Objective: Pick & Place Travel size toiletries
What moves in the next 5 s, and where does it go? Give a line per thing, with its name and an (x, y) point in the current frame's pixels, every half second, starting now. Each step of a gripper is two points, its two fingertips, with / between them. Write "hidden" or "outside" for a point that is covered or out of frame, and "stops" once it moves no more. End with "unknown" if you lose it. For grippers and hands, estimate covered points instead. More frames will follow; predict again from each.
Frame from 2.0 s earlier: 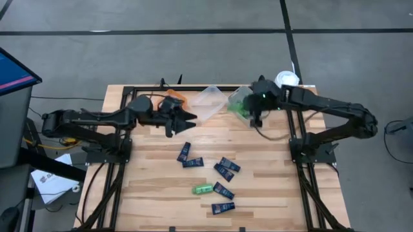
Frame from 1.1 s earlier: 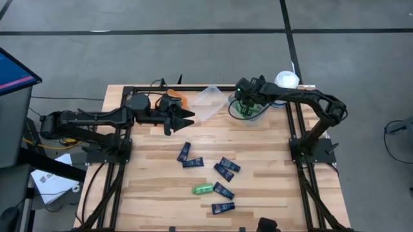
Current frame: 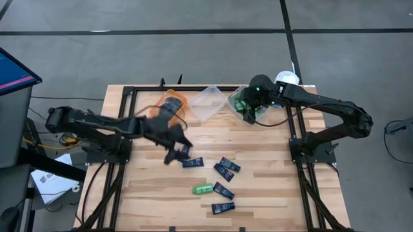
green travel bottle: (203, 189) (203, 189) (203, 189) (203, 189) (203, 189) (203, 189) (203, 188) (203, 185) (201, 182) (204, 149) (207, 117)
robot's left gripper: (192, 146)/(190, 158) (194, 178)/(194, 191) (198, 186)/(199, 199) (191, 185)/(193, 196) (192, 184)/(194, 193) (193, 185)/(194, 193) (194, 185)/(195, 193) (195, 187)/(195, 191) (192, 180)/(193, 184) (195, 148)/(196, 152) (197, 117)/(199, 121)
robot's right gripper: (237, 111)/(239, 100) (236, 115)/(238, 103) (236, 114)/(238, 103) (237, 115)/(239, 104) (237, 115)/(239, 104) (237, 115)/(239, 104) (237, 115)/(239, 104) (237, 115)/(239, 104) (236, 115)/(239, 103) (226, 112)/(229, 104) (222, 109)/(226, 104)

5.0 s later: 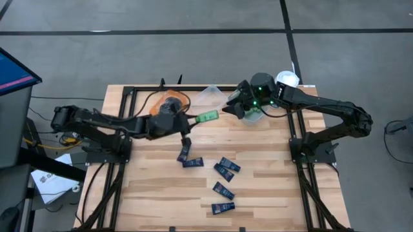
green travel bottle: (207, 117) (207, 108) (207, 107) (207, 108) (207, 108) (208, 107) (231, 98) (244, 99) stops
robot's left gripper: (197, 117)/(199, 121) (198, 108)/(200, 112) (199, 107)/(200, 111) (199, 108)/(200, 112) (199, 107)/(200, 112) (198, 105)/(200, 111) (190, 97)/(196, 106) stops
robot's right gripper: (222, 109)/(226, 104) (219, 109)/(222, 104) (211, 110)/(214, 106) (208, 109)/(211, 105) (210, 109)/(211, 107) (211, 106)/(212, 105) (240, 103)/(242, 102) (248, 113)/(251, 111) (246, 109)/(248, 107) (245, 98)/(248, 96) (247, 92)/(250, 91)

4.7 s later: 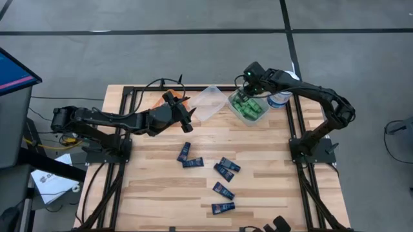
dark blue tube: (184, 152) (184, 152) (184, 152) (184, 152) (184, 152) (184, 152) (184, 152) hidden (185, 150) (191, 117) (197, 97)
robot's left gripper: (190, 97)/(195, 107) (190, 97)/(195, 107) (190, 97)/(195, 107) (190, 98)/(195, 107) (191, 99)/(197, 108) (182, 126)/(188, 133) (182, 144)/(189, 150) (181, 149)/(187, 153) (185, 146)/(188, 147) (191, 109)/(194, 110) (198, 94)/(200, 96)
robot's right gripper: (246, 91)/(249, 89) (247, 94)/(250, 92) (245, 94)/(248, 92) (245, 98)/(249, 95) (245, 101)/(252, 95) (252, 90)/(259, 87) (252, 92)/(258, 88) (251, 94)/(257, 90) stops

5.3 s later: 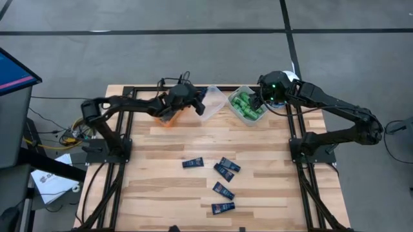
dark blue tube: (201, 96) (201, 100) (199, 102) (200, 99) (201, 95) (202, 98) (206, 98) (210, 100) stops
robot's left gripper: (202, 94)/(204, 96) (202, 98)/(204, 100) (201, 100)/(203, 103) (201, 99)/(203, 101) (204, 94)/(206, 96) (204, 98)/(206, 100) (203, 97)/(206, 101) (195, 109)/(199, 118) (187, 151)/(188, 162) (186, 159)/(189, 169) (185, 161)/(187, 170)

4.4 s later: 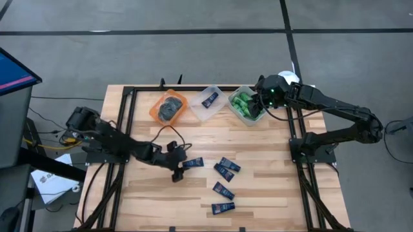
dark blue tube: (193, 163) (193, 163) (194, 163) (195, 132) (199, 90) (212, 95) (211, 97) (214, 97) (214, 100) (214, 100) (214, 104)
robot's left gripper: (187, 157)/(189, 168) (185, 161)/(188, 171) (186, 164)/(187, 168) (188, 144)/(190, 148) (192, 96)/(196, 99) (206, 98)/(209, 102) (206, 98)/(209, 101) (208, 100)/(212, 103) (208, 103)/(211, 106) stops

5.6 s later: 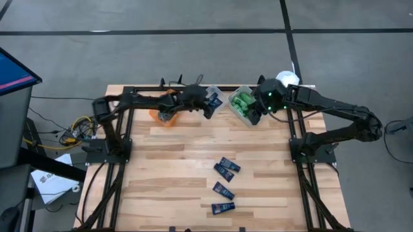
dark blue tube: (230, 164) (230, 164) (230, 164) (230, 165) (228, 163) (220, 144) (212, 105) (210, 102) (209, 105) (208, 106) hidden
robot's left gripper: (208, 100)/(215, 106) (187, 84)/(192, 93) (152, 83)/(156, 92) (144, 96)/(146, 102) (147, 112)/(148, 114) (149, 119)/(149, 119) (153, 124)/(153, 124) (157, 126)/(157, 126) stops
robot's right gripper: (243, 113)/(247, 108) (234, 155)/(237, 148) (234, 170)/(238, 160) (236, 173)/(240, 163) (237, 168)/(238, 164) (227, 149)/(229, 145) (221, 105)/(222, 101) (220, 98)/(220, 93) (213, 97)/(212, 93) (211, 106)/(211, 101) (211, 141)/(210, 132)

